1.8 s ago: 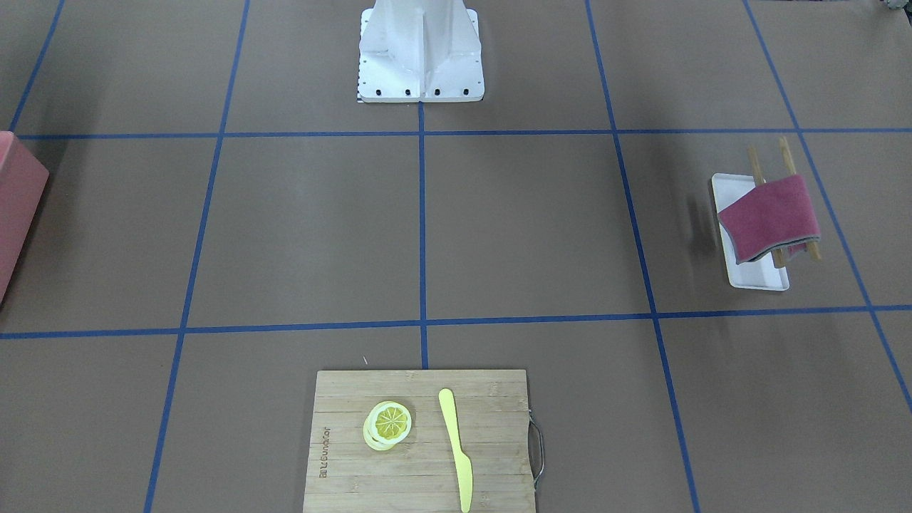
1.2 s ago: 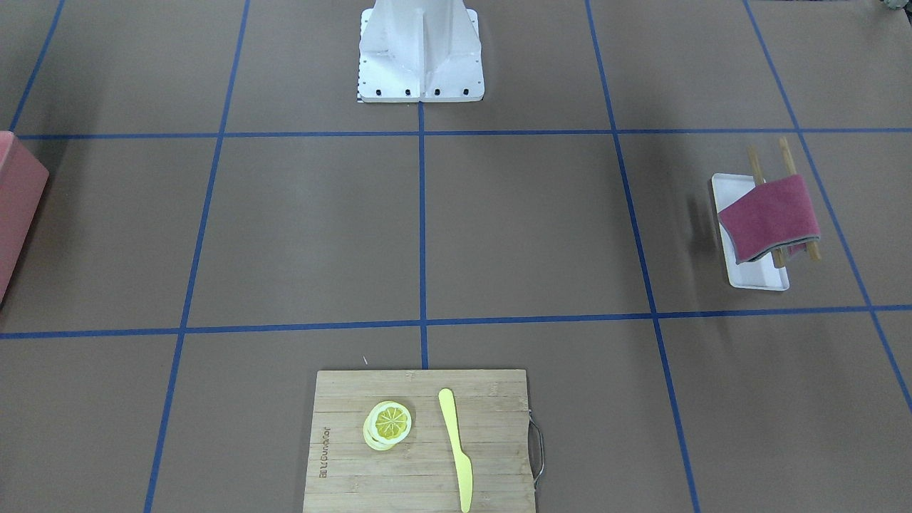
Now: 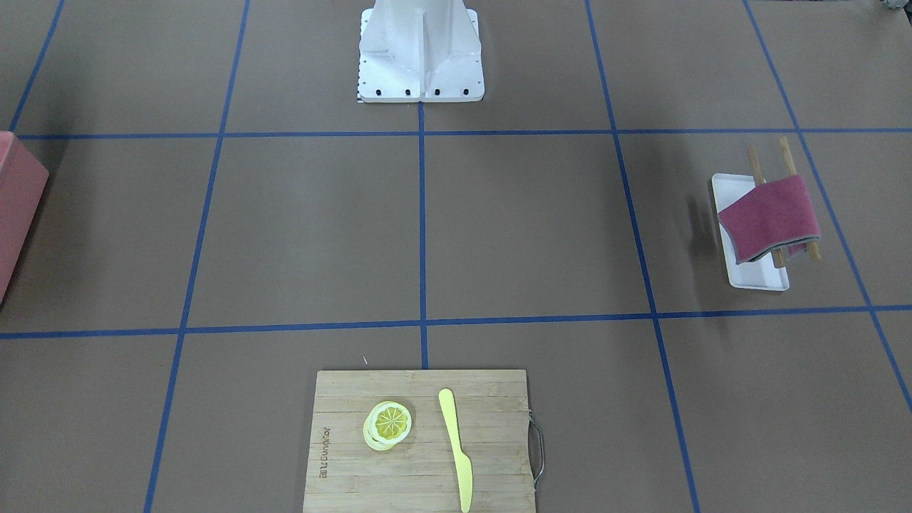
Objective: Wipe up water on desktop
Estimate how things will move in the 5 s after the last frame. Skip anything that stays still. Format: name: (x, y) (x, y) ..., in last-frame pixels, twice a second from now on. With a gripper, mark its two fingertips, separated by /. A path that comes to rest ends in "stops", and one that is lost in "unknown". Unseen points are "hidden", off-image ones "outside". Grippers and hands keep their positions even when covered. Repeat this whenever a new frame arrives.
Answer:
pink cloth: (770, 218) (770, 218) (770, 218) (769, 218) (767, 218) (772, 220) (795, 227) (817, 233) (826, 243) (823, 255) (730, 262)
robot's left gripper: outside outside (888, 208)/(841, 195) (837, 202)/(799, 189) (809, 200)/(790, 193) (803, 199)/(795, 196) (801, 196)/(800, 196) (836, 200)/(835, 199) (872, 221)/(871, 221) (855, 224)/(854, 224) (748, 244)/(747, 244)

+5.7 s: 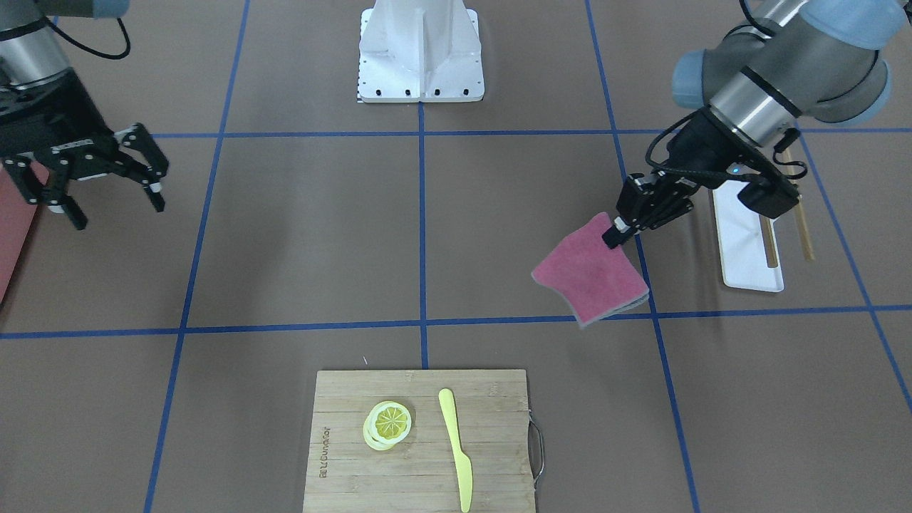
pink cloth: (590, 271) (511, 242) (455, 202) (426, 175) (409, 166) (400, 161) (398, 159) (395, 157) (394, 165) (392, 174) (346, 199)
robot's left gripper: (614, 244)/(612, 243) (524, 222)/(523, 221) (465, 171)/(463, 170) (437, 140)/(435, 140) (417, 134)/(415, 133) (411, 129)/(410, 129) (410, 128)/(409, 127) (411, 128)/(410, 127) (435, 138)/(414, 127) (516, 182)/(470, 160) (617, 231)/(561, 215)
robot's right gripper: (156, 208)/(84, 224) (324, 175)/(265, 200) (354, 169)/(304, 189) (364, 163)/(317, 182) (381, 151)/(335, 169) (386, 155)/(345, 171) (372, 170)/(355, 176) (360, 173)/(359, 173) (358, 165)/(357, 165) (344, 172)/(343, 173) (315, 192)/(313, 192)

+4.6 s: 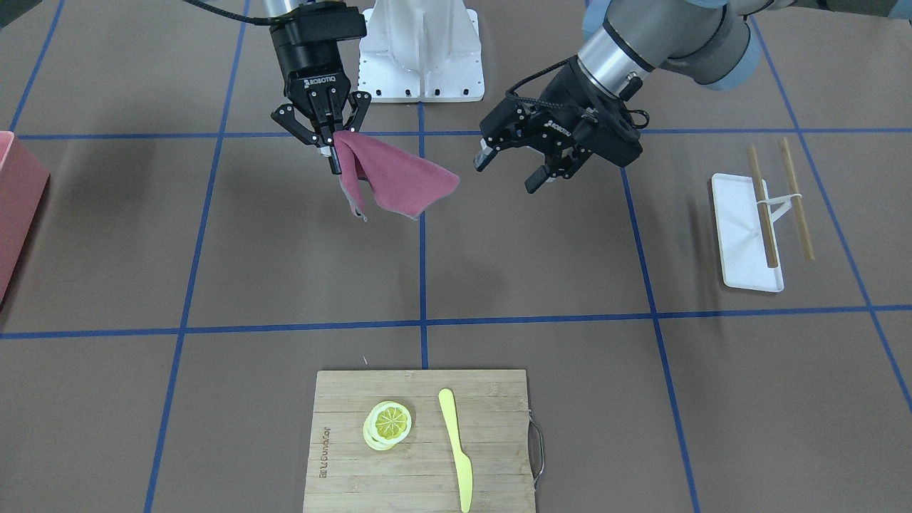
pink cloth: (392, 175) (340, 202) (287, 229) (229, 246) (170, 260) (152, 279) (142, 299) (170, 312) (202, 293) (202, 278) (158, 270)
robot's left gripper: (527, 189)/(480, 167) (634, 236)/(577, 220) (813, 251)/(745, 235) outside outside outside stops
robot's right gripper: (342, 174)/(341, 174) (309, 195)/(308, 195) (251, 219)/(250, 219) (203, 231)/(201, 231) (130, 241)/(128, 241) (46, 229)/(44, 229) (55, 278)/(54, 278) (178, 307)/(177, 306) (239, 283)/(237, 283) (133, 243)/(132, 243) (37, 224)/(35, 224)

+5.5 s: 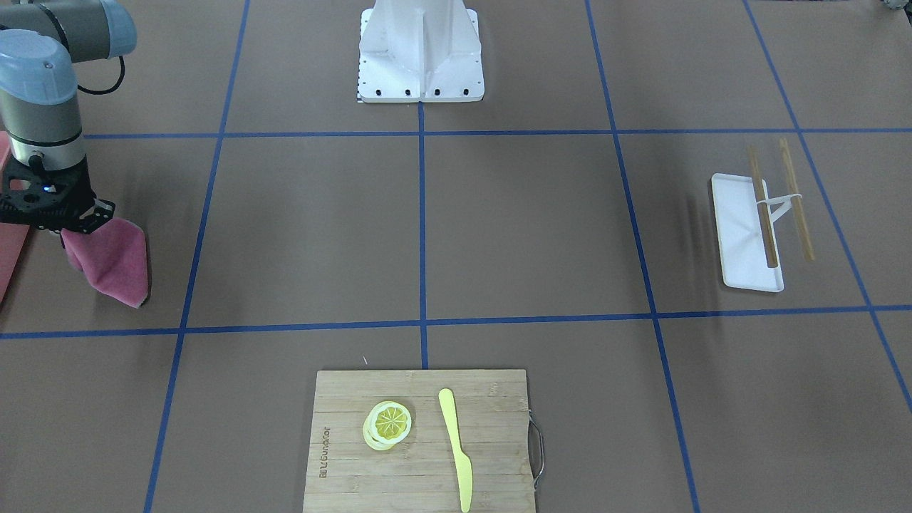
pink cloth: (111, 261) (172, 258) (225, 253) (154, 222) (128, 215) (133, 217) (158, 225) hidden hidden hidden hidden
robot's right gripper: (71, 244)/(69, 244) (200, 242)/(198, 242) (215, 223)/(214, 223) (115, 186)/(114, 186) (55, 174)/(54, 174) (131, 194)/(130, 194) (169, 195)/(168, 195) (29, 189)/(27, 189) outside outside outside

